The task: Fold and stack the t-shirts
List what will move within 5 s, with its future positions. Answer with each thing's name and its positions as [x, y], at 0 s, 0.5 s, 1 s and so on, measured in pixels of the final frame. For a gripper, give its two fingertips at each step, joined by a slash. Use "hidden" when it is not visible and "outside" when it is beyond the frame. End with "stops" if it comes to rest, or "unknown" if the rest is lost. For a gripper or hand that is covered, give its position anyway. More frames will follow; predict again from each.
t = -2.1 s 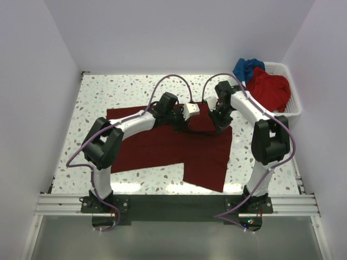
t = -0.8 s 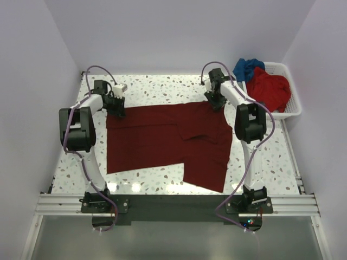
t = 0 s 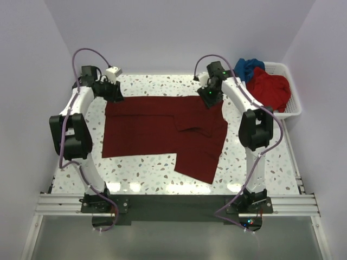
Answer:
robot's left gripper: [122, 98]/[124, 99] [123, 112]/[126, 114] [124, 115]/[126, 116] [124, 115]/[126, 116] [124, 115]/[126, 117] [123, 115]/[126, 117] [123, 117]/[126, 118] [118, 123]/[120, 125] [113, 142]/[115, 146] [112, 152]/[113, 156] [110, 156]/[110, 158]
robot's right gripper: [206, 109]/[211, 106] [183, 131]/[186, 126] [181, 134]/[185, 128] [181, 130]/[183, 127] [179, 130]/[182, 126] [179, 130]/[181, 128] [172, 128]/[176, 124] [192, 134]/[196, 129] [218, 154]/[219, 148] [215, 157]/[216, 153] [217, 156]/[217, 155]

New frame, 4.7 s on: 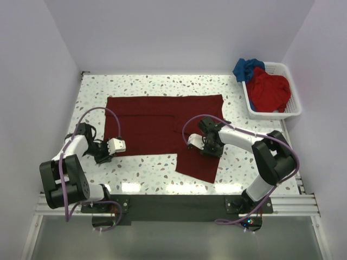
dark red t-shirt: [169, 132] [169, 132] [169, 134] [168, 132] [168, 131] [168, 130] [169, 125] [167, 121] [167, 120] stops
robot's left gripper: [110, 156]/[111, 161] [110, 157]/[110, 157] [106, 149]/[106, 149] [107, 148]/[108, 153] [107, 154]/[107, 159] [106, 156]/[106, 156] [105, 135]/[105, 135] [107, 125]/[107, 125] [106, 122]/[106, 122] [107, 120]/[107, 120] [108, 119]/[108, 119]
robot's right gripper: [217, 157]/[217, 155] [218, 156]/[218, 156] [219, 148]/[219, 148] [218, 143]/[218, 143] [218, 144]/[218, 143] [220, 145]/[220, 145] [217, 131]/[217, 131] [213, 118]/[214, 118] [212, 114]/[212, 114] stops

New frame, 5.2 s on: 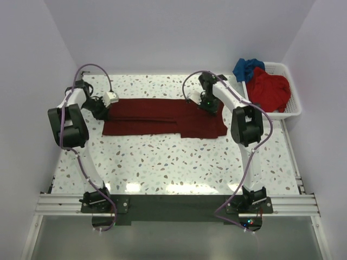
dark red t-shirt: [166, 118] [166, 118] [166, 118] [166, 119] [166, 126] [166, 132] stops
robot's left gripper: [108, 118]/[109, 119] [98, 118]/[103, 121] [102, 128]/[107, 130] [107, 130]/[108, 130] [103, 138]/[103, 138] [102, 130]/[107, 135] [168, 150]/[165, 160] [179, 157]/[174, 166] [186, 153]/[181, 159] [186, 153]/[185, 155] [186, 151]/[186, 151]
robot's right gripper: [214, 115]/[214, 114] [224, 118]/[228, 114] [221, 129]/[226, 127] [223, 133]/[224, 133] [228, 138]/[228, 138] [228, 142]/[233, 139] [222, 155]/[226, 154] [219, 155]/[222, 154] [217, 155]/[220, 155] [218, 155]/[218, 155] [216, 150]/[216, 150]

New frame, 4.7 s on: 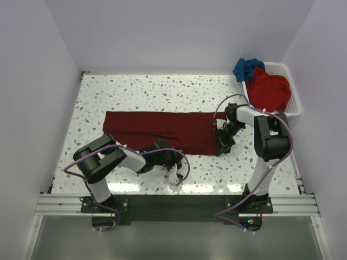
robot's left gripper: [185, 154]/[185, 154] [186, 149]/[186, 149] [184, 134]/[184, 134] [182, 129]/[182, 129] [182, 124]/[182, 124] [181, 125]/[181, 125] [179, 127]/[179, 127] [179, 123]/[179, 123] [177, 128]/[177, 128] [168, 126]/[167, 131] [139, 122]/[141, 125]
robot's right gripper: [216, 155]/[217, 155] [215, 146]/[215, 146] [213, 129]/[213, 129] [212, 120]/[212, 120] [212, 115]/[212, 115] [213, 118]/[213, 118] [211, 118]/[211, 118] [210, 118]/[210, 118] [213, 133]/[213, 133] [213, 127]/[216, 126] [205, 136]/[207, 135]

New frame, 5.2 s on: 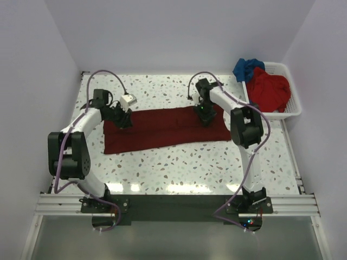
dark red t-shirt: [165, 128] [165, 123] [166, 119] [174, 130] [187, 148] [187, 148] [187, 147] [187, 143] [184, 139] stops
robot's left gripper: [131, 123]/[133, 125] [132, 124]/[132, 124] [141, 135]/[141, 135] [182, 168]/[182, 168] [170, 118]/[171, 120] [170, 120]/[173, 122] [176, 116]/[176, 116] [171, 114]/[171, 114] [161, 105]/[164, 106] [145, 84]/[154, 102] [164, 128]/[164, 142]
robot's right gripper: [205, 127]/[206, 126] [194, 99]/[200, 93] [198, 86]/[208, 79] [218, 108]/[225, 106] [212, 118]/[220, 116] [209, 123]/[217, 123] [213, 123]/[213, 123] [209, 117]/[210, 117] [197, 107]/[207, 106] [202, 98]/[214, 87] [197, 143]/[201, 130]

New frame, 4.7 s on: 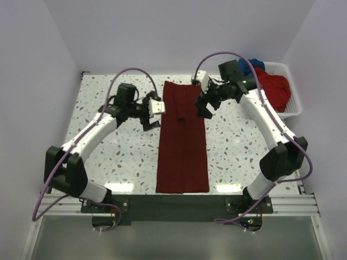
dark red t-shirt: [183, 138] [183, 138] [183, 137] [183, 129] [181, 125] [181, 124] [181, 124] [181, 124] [181, 126] [181, 128] [181, 119]
robot's left gripper: [159, 106]/[161, 126] [167, 121]/[167, 134] [171, 107]/[170, 120] [169, 103]/[169, 114] [165, 95]/[166, 107] [159, 122]/[158, 137] [164, 168]/[160, 177] [163, 169]/[159, 177] [163, 172]/[163, 173] [163, 176]/[163, 176] [166, 147]/[166, 148]
robot's right gripper: [197, 116]/[204, 100] [197, 137]/[200, 123] [194, 122]/[197, 108] [194, 115]/[198, 102] [193, 105]/[199, 91] [203, 129]/[204, 110] [204, 173]/[202, 165] [205, 176]/[203, 169] [201, 166]/[201, 166] [204, 173]/[204, 173] [205, 154]/[205, 154]

